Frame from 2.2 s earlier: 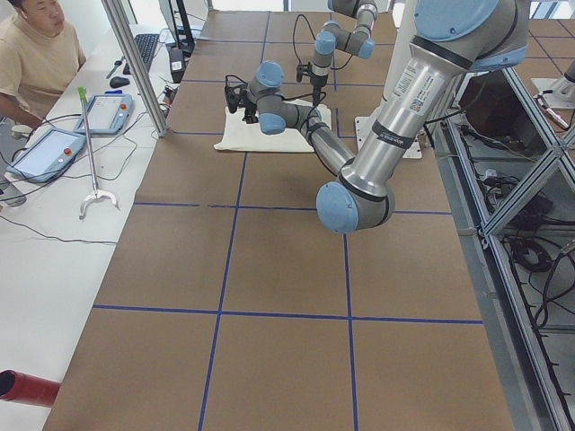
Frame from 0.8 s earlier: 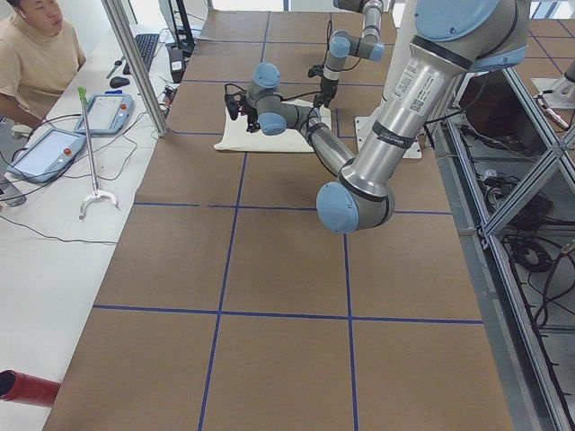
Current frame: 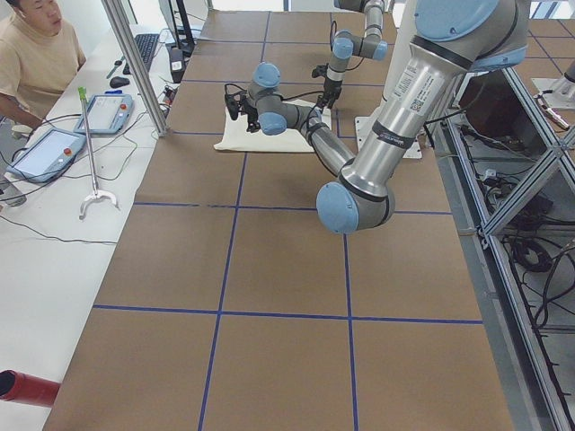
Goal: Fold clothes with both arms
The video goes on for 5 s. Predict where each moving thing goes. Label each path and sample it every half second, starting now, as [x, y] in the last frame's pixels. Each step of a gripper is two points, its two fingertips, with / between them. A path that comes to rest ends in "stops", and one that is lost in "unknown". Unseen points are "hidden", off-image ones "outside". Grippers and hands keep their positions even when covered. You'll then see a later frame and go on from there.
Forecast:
robot's left gripper: [249, 130]/[243, 115] [249, 130]/[243, 115] [249, 130]/[243, 115] [248, 130]/[243, 115] [248, 130]/[243, 115] [249, 130]/[243, 116] [248, 131]/[243, 116] [248, 131]/[243, 116] [257, 131]/[250, 117] [312, 142]/[304, 130] [339, 151]/[333, 142]
robot's right gripper: [321, 114]/[330, 109] [325, 112]/[327, 111] [326, 110]/[327, 110] [325, 109]/[327, 108] [322, 111]/[332, 105] [323, 113]/[332, 108] [324, 113]/[331, 109] [327, 111]/[327, 111] [327, 107]/[327, 107] [333, 101]/[333, 101] [334, 102]/[334, 102]

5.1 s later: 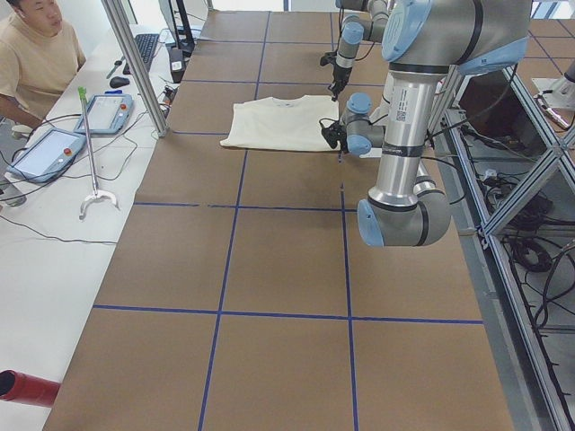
cream T-shirt: [284, 124] [284, 124] [284, 124] [289, 125] [293, 126] [288, 126] [282, 126] [277, 127] [272, 127] [268, 127] [268, 127]
robot's left gripper: [340, 152]/[334, 143] [339, 152]/[334, 145] [336, 152]/[333, 148] [335, 148]/[335, 147] [349, 135]/[349, 134] [343, 125]/[342, 124] [308, 120]/[308, 119] [281, 127]/[281, 126] [262, 130]/[261, 130] [250, 134]/[250, 132] [262, 146]/[261, 141]
robot's right gripper: [334, 102]/[334, 102] [334, 101]/[334, 101] [334, 102]/[334, 102] [335, 102]/[335, 102] [341, 100]/[341, 100] [334, 90]/[334, 90] [302, 86]/[302, 86] [279, 93]/[279, 92] [262, 101]/[262, 101] [257, 103]/[257, 103] [256, 102]/[256, 102]

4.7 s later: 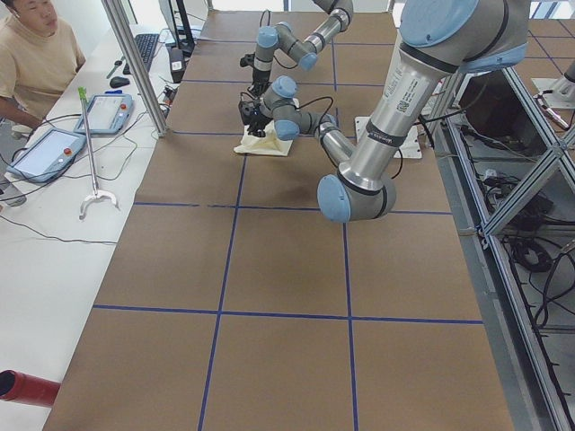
robot's left gripper: [252, 138]/[251, 133] [266, 146]/[265, 145] [275, 144]/[275, 144] [291, 140]/[291, 140] [307, 136]/[307, 136] [299, 131]/[299, 131] [293, 135]/[293, 135] [293, 140]/[293, 140] [292, 144]/[292, 144] [291, 150]/[291, 150] [280, 173]/[280, 173]
robot's right gripper: [257, 102]/[257, 102] [256, 102]/[256, 102] [255, 102]/[256, 101] [256, 102]/[256, 102] [256, 102]/[256, 102] [256, 102]/[256, 102] [256, 102]/[256, 102] [253, 99]/[260, 95] [261, 78]/[272, 72] [272, 65]/[281, 58] [276, 43]/[280, 36]

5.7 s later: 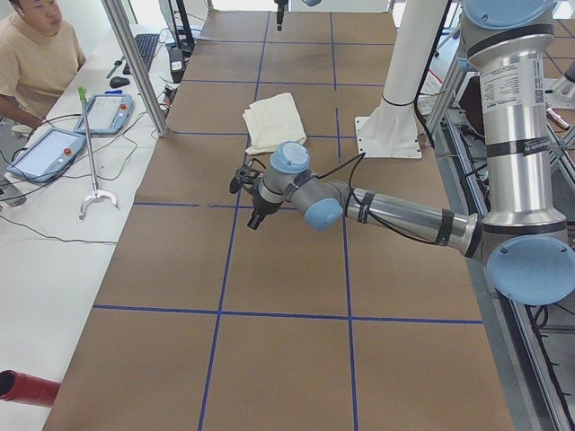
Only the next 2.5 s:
robot's left gripper: [238, 246]/[247, 235] [240, 275]/[254, 249] [260, 298]/[269, 269] [263, 308]/[271, 279] [259, 306]/[267, 276] [258, 305]/[267, 276]
robot's right gripper: [280, 32]/[282, 24] [281, 32]/[282, 24] [282, 32]/[283, 24] [285, 34]/[287, 27] [292, 30]/[296, 24] [296, 29]/[299, 24]

